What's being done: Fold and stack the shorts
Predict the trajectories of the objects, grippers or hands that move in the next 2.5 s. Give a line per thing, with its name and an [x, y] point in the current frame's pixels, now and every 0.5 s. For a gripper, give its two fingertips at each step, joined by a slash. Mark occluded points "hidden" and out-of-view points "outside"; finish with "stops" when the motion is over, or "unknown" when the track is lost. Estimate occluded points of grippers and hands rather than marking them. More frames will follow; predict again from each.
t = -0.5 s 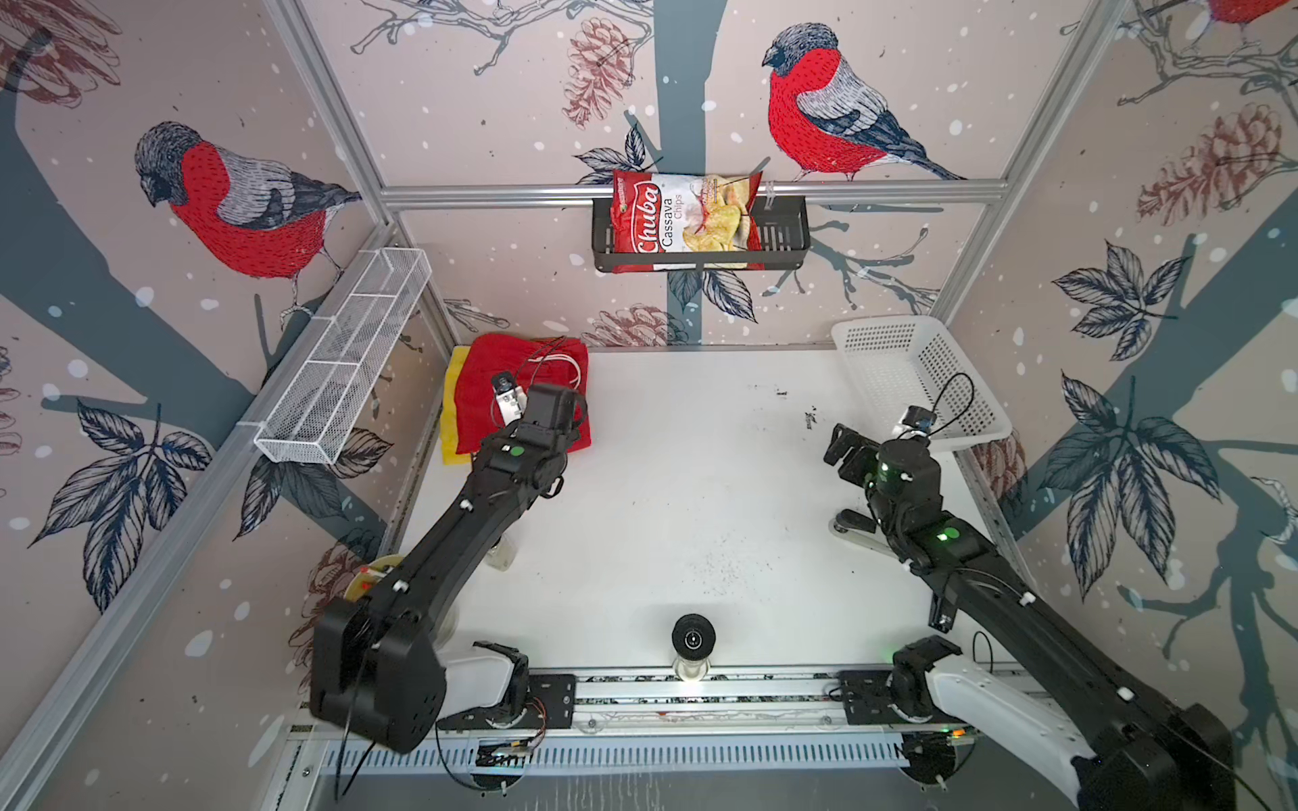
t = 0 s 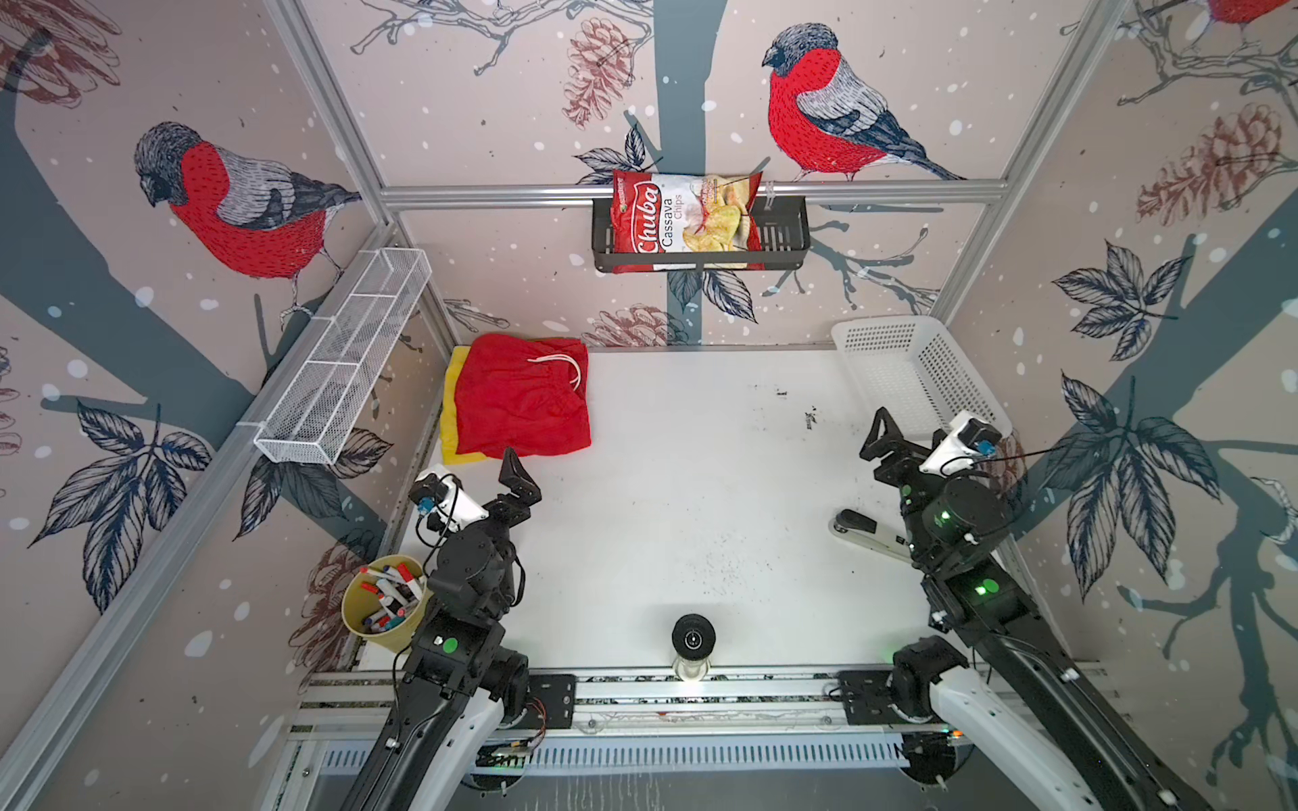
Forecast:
robot's left gripper: [458, 477]/[510, 449] [464, 492]/[518, 469] [470, 491]/[523, 471] [477, 465]/[529, 450] stops
robot's right gripper: [881, 410]/[933, 430] [853, 452]/[911, 459] [861, 481]/[918, 490] [867, 439]/[919, 449] [857, 451]/[907, 459] [858, 445]/[907, 452]

